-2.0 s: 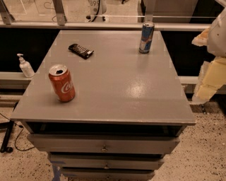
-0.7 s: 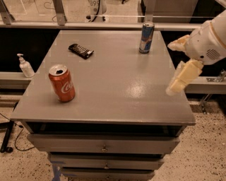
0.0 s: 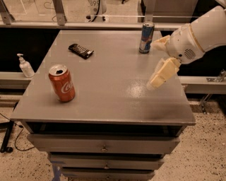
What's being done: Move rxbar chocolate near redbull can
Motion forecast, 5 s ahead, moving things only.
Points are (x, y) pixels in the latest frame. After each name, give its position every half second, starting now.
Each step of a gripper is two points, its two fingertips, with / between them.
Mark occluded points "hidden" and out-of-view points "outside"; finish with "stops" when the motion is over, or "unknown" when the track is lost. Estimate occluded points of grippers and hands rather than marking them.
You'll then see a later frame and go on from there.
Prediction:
black chocolate rxbar: (81, 51) (81, 51) (81, 51) (81, 51) (81, 51) (81, 51) (81, 51) (81, 51) (82, 52) (92, 52) (103, 57)
robot gripper: (148, 87)/(152, 44) (133, 83)/(143, 46) (110, 74)/(127, 43) (94, 65)/(114, 39) (82, 60)/(103, 38) (78, 58)/(98, 37) (76, 56)/(93, 39) (79, 53)/(88, 44) (82, 53)/(87, 47) (96, 48)/(96, 45) (117, 43)/(117, 41)

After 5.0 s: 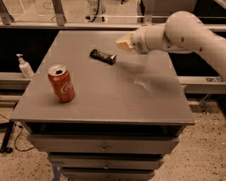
black chocolate rxbar: (103, 57) (103, 57) (103, 57) (103, 57) (103, 57) (103, 57) (103, 57) (104, 57) (106, 57) (124, 55) (143, 57)
robot gripper: (117, 43)/(117, 41) (130, 49)/(131, 46) (128, 53)/(129, 51) (117, 58)/(126, 46) (106, 63)/(123, 42) (104, 65)/(123, 41) (101, 65)/(118, 45) (104, 61)/(112, 51) (108, 59)/(113, 53) (125, 55)/(128, 51) (144, 54)/(146, 51)

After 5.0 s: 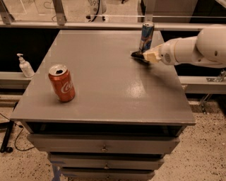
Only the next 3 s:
black chocolate rxbar: (143, 57) (150, 60) (154, 60) (153, 60) stops
robot gripper: (144, 54)/(146, 51) (152, 57)/(154, 54) (156, 58)/(158, 54) (153, 58)/(157, 54) (149, 61)/(157, 53) (149, 66)/(173, 46) (160, 72)/(188, 46)

